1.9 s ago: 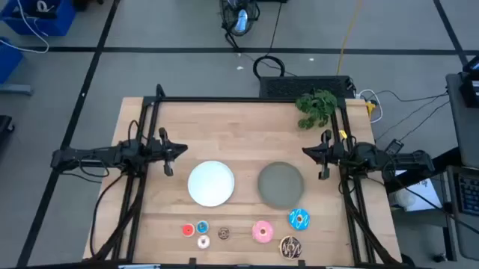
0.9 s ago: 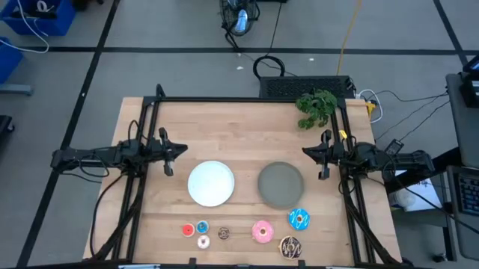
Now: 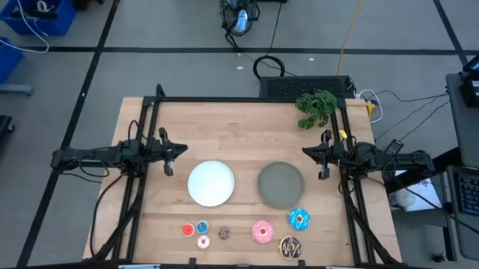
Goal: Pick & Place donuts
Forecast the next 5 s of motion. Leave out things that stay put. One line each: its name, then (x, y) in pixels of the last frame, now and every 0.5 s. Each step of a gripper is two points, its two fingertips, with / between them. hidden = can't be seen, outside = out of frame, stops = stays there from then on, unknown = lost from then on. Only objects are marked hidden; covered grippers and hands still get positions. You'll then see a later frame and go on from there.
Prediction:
robot's left gripper: (188, 146)/(189, 147) (188, 146)/(189, 147) (188, 146)/(189, 147) (188, 146)/(189, 147) (188, 146)/(189, 147) (188, 146)/(189, 147) (188, 146)/(189, 147) (189, 149)/(189, 151) (194, 159)/(194, 160) (191, 173)/(191, 173) (188, 219)/(188, 220)

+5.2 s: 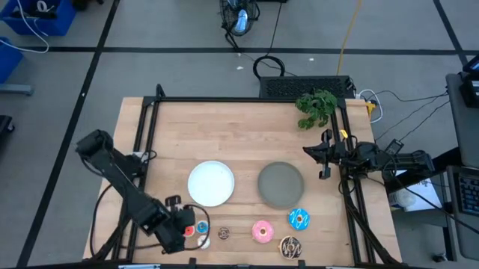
robot's left gripper: (188, 225)/(188, 228) (191, 235)/(192, 246) (188, 230)/(189, 241) (188, 231)/(189, 242) (189, 229)/(190, 240) (188, 230)/(188, 239) (186, 235)/(186, 237) (195, 209)/(194, 211) (214, 177)/(214, 178) (215, 175)/(214, 180) (217, 170)/(215, 185)

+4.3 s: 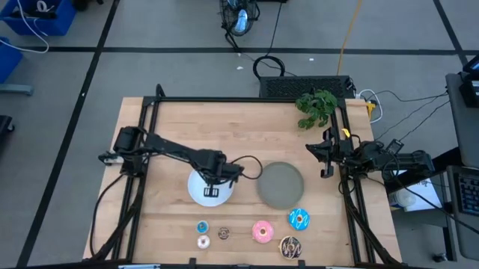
robot's left gripper: (215, 176)/(215, 177) (216, 172)/(215, 185) (220, 168)/(220, 184) (192, 201)/(191, 209) (189, 219)/(189, 219) (200, 217)/(200, 217) (207, 216)/(206, 219) (210, 218)/(206, 226) (212, 221)/(203, 234) (206, 221)/(196, 234) (207, 220)/(196, 233)

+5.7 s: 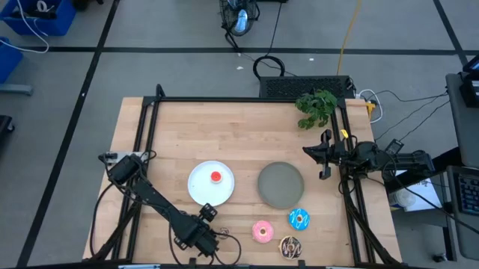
robot's left gripper: (206, 218)/(194, 231) (211, 221)/(198, 233) (211, 222)/(198, 234) (209, 224)/(200, 232) (208, 221)/(203, 227) (209, 203)/(205, 210) (207, 192)/(204, 199) (205, 184)/(203, 191) (205, 183)/(202, 193) (205, 179)/(202, 193) (205, 176)/(204, 191)

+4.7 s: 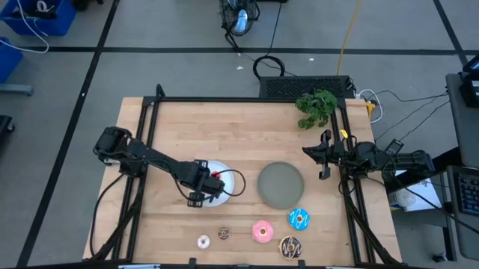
robot's left gripper: (203, 178)/(200, 192) (208, 183)/(207, 198) (205, 211)/(205, 211) (209, 234)/(208, 235) (210, 233)/(209, 234) (210, 241)/(209, 242) (210, 236)/(210, 238) (207, 235)/(205, 248) (207, 234)/(204, 255) (210, 232)/(206, 252) (206, 235)/(204, 255)

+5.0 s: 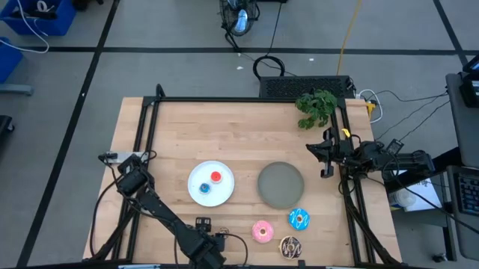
robot's left gripper: (206, 235)/(204, 255) (205, 236)/(204, 252) (200, 240)/(200, 246) (203, 214)/(203, 218) (209, 180)/(209, 184) (218, 182)/(218, 186) (222, 187)/(222, 190) (221, 189)/(221, 193) (220, 187)/(220, 198) (221, 182)/(221, 195) (221, 182)/(220, 198)

